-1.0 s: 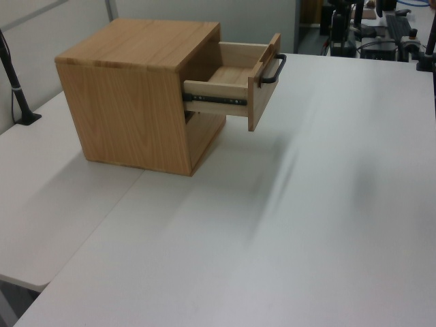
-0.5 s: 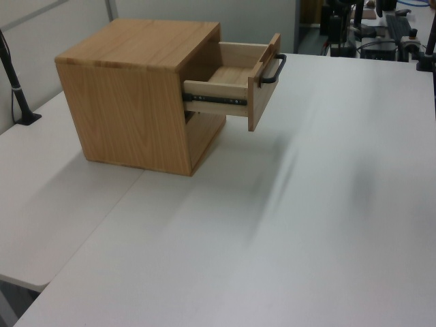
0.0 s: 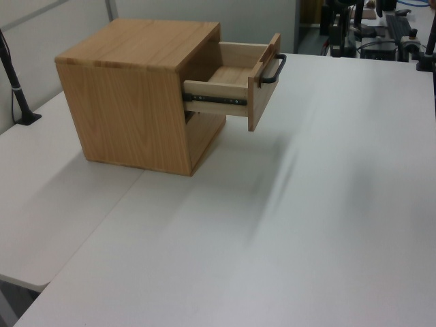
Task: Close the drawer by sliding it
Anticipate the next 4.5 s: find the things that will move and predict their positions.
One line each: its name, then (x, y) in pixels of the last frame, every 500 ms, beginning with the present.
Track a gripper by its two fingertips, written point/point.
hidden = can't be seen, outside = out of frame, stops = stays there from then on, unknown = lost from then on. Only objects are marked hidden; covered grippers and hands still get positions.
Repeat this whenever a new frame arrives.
wooden drawer with black handle: (233, 80) (233, 80) (233, 80) (225, 80) (201, 77) (180, 75) (173, 75) stops
gripper: (340, 52)/(337, 58) (324, 67)/(324, 67) (303, 81)/(303, 81) (279, 85)/(279, 85) (249, 76)/(249, 77) (223, 69)/(223, 69) (222, 66)/(222, 66) (250, 73)/(250, 73) (298, 61)/(298, 61) (327, 54)/(327, 55)

